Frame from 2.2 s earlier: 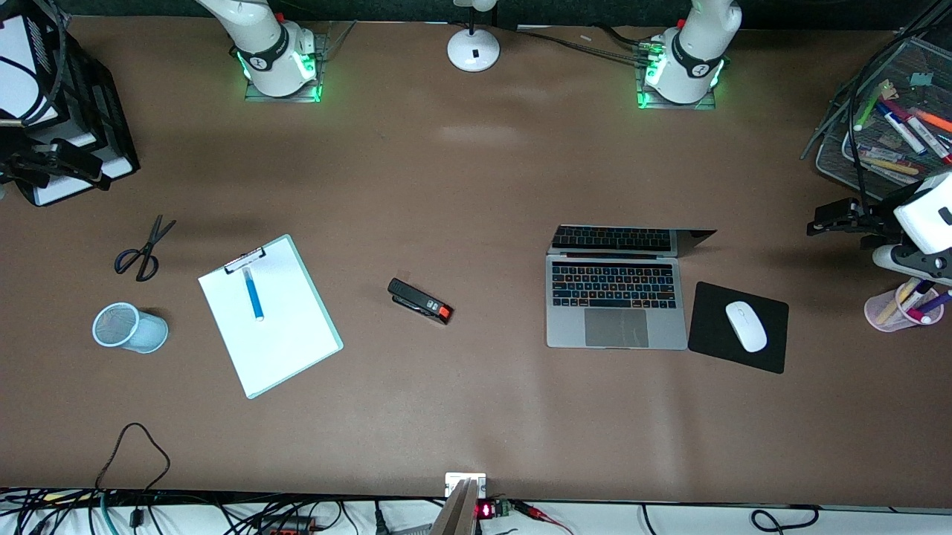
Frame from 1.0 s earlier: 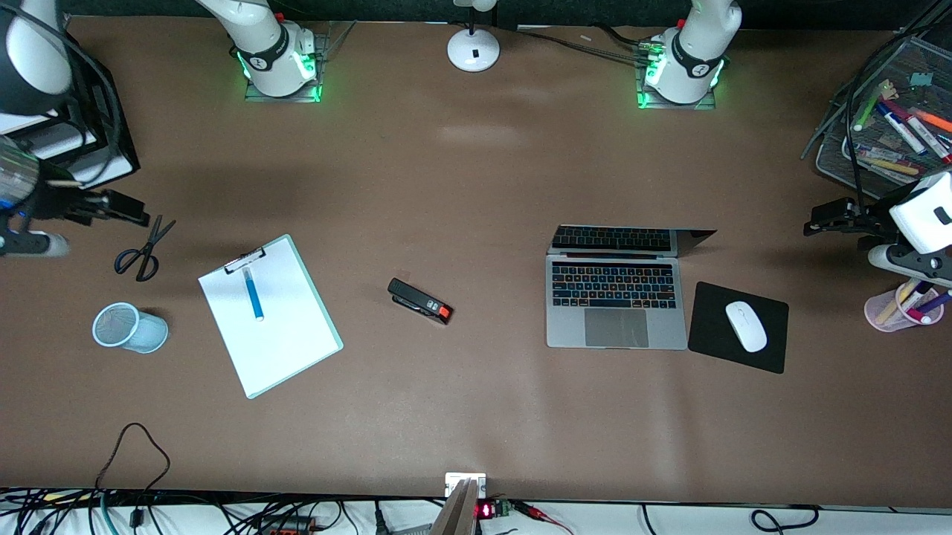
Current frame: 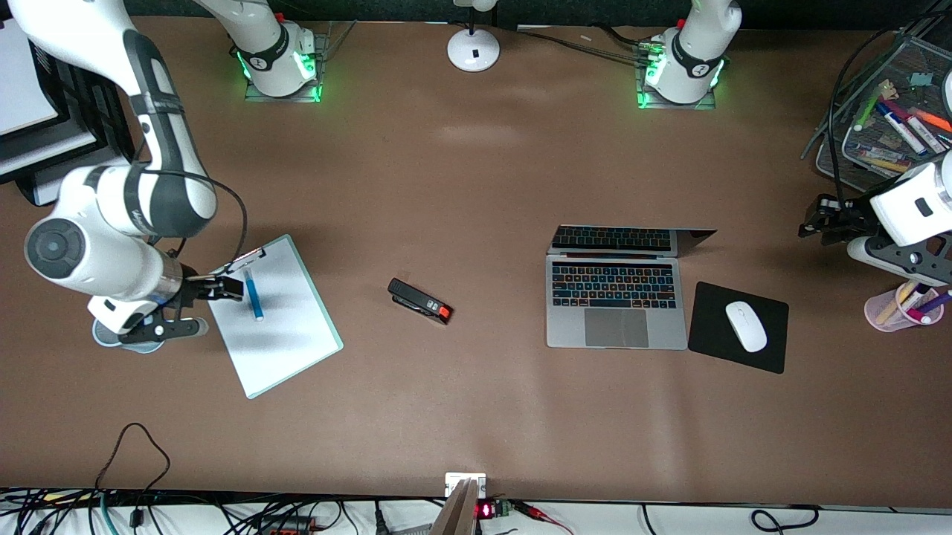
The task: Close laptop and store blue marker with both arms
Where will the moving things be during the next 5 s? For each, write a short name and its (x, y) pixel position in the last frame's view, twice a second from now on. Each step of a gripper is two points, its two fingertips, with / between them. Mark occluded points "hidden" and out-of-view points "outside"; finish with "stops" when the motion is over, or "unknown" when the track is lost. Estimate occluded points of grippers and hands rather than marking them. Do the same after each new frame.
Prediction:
blue marker: (253, 293) (253, 293) (253, 293) (253, 293) (253, 293) (253, 293) (253, 293) (253, 293) (250, 295) (234, 300) (202, 296)
robot's left gripper: (799, 232)/(822, 241) (804, 236)/(805, 236) (761, 213)/(762, 213) (674, 186)/(675, 186) (634, 197)/(634, 197) (626, 219)/(627, 220) (632, 254)/(632, 254) (624, 292)/(624, 292) (620, 317)/(621, 317) (608, 323)/(609, 323) (610, 326)/(611, 326)
robot's right gripper: (192, 302)/(237, 297) (214, 321)/(255, 311) (223, 326)/(262, 310) (240, 322)/(269, 310) (244, 321)/(267, 311) (247, 320)/(267, 311) (249, 319)/(266, 312) (253, 317)/(264, 312) (255, 318)/(261, 315) (240, 329)/(248, 326) (211, 321)/(219, 315)

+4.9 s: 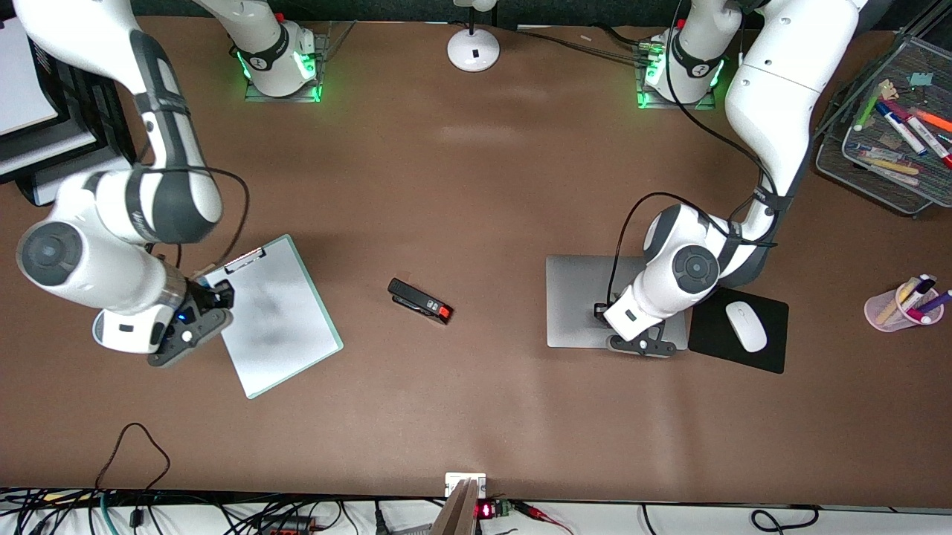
blue marker: (211, 293) (174, 307) (140, 311) (113, 308) (114, 314) (115, 318) (117, 321) (120, 323) (126, 322) (134, 324) (134, 324)
robot's left gripper: (608, 324)/(609, 324) (631, 316)/(631, 316) (662, 272)/(687, 275) (683, 250)/(738, 261) (781, 222)/(839, 232) (799, 226)/(857, 234) (790, 209)/(848, 218) stops
robot's right gripper: (219, 322)/(227, 317) (179, 323)/(186, 316) (154, 320)/(158, 312) (116, 308)/(119, 299) (108, 312)/(113, 303) (123, 324)/(127, 315) (114, 330)/(119, 322) (121, 328)/(126, 321) (127, 326)/(132, 318) (105, 336)/(125, 301) (67, 324)/(89, 278)

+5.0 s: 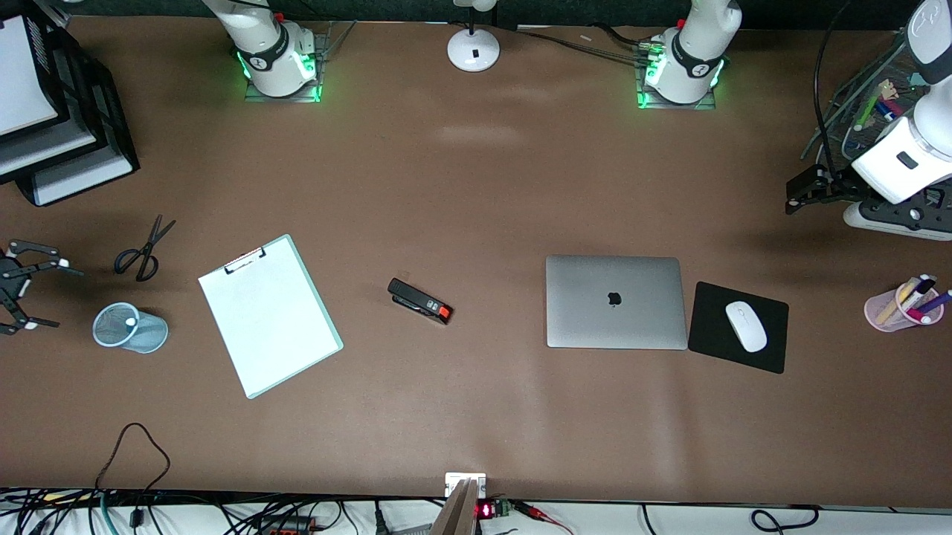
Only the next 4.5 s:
robot's right gripper: (65, 323)/(88, 277) (77, 319)/(99, 268) (129, 327)/(153, 276) (170, 317)/(201, 274) (185, 289)/(231, 266) (142, 259)/(194, 252) (41, 212)/(97, 214) (50, 198)/(107, 199) (52, 186)/(108, 187) (55, 186)/(111, 188)

